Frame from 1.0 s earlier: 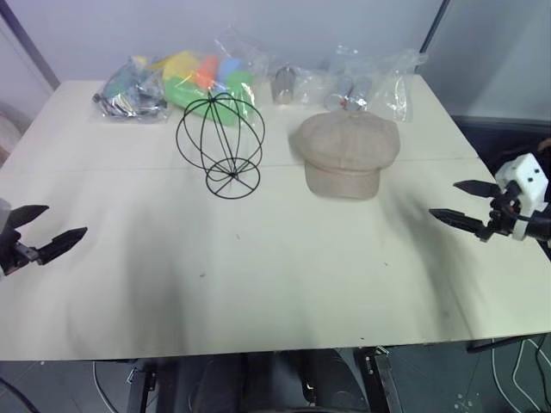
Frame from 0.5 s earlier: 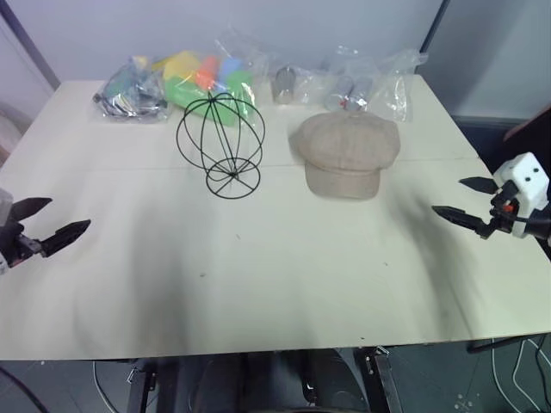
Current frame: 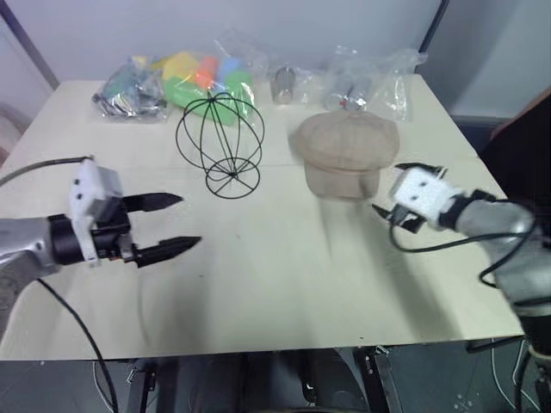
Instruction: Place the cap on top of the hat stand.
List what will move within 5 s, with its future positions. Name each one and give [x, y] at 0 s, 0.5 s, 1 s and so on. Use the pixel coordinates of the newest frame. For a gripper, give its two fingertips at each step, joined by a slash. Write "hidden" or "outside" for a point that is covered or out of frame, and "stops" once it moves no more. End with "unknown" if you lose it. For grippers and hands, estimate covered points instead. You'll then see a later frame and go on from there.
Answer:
beige cap: [346, 152] [346, 152] [343, 149] [300, 26] [199, 96] [189, 110] [205, 139] [210, 140] [211, 140] [210, 138] [203, 134]
left gripper: [183, 199]/[202, 237] [220, 190]/[235, 232] [220, 185]/[238, 225] [152, 168]/[184, 196] [126, 162]/[162, 188] [121, 158]/[159, 185] [139, 161]/[175, 193] [177, 168]/[206, 200] [217, 177]/[232, 197] [244, 179]/[246, 187] [230, 178]/[230, 186]
right gripper: [394, 165]/[371, 204] [356, 165]/[343, 194] [343, 176]/[341, 183] [325, 45]/[321, 56] [245, 115]/[248, 124] [233, 132]/[238, 141] [246, 165]/[249, 182] [275, 164]/[272, 197] [313, 149]/[303, 188] [343, 139]/[328, 182] [345, 138]/[327, 178]

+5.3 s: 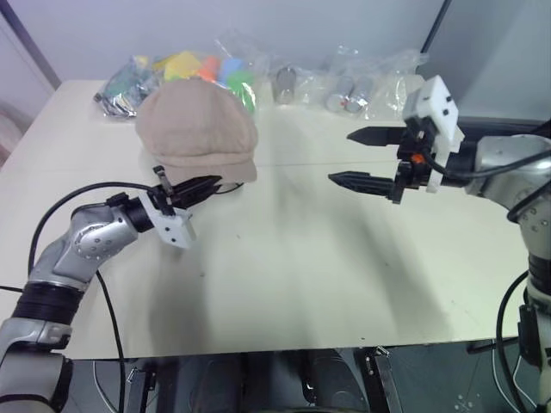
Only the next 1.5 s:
beige cap: [198, 132] [203, 144] [203, 149] [201, 150]
left gripper: [222, 177]/[220, 185] [214, 194]/[213, 203] [201, 197]/[203, 210] [189, 204]/[199, 238]
right gripper: [346, 137]/[327, 176] [344, 142]/[331, 182] [345, 145]/[335, 185] [348, 144]/[339, 184]

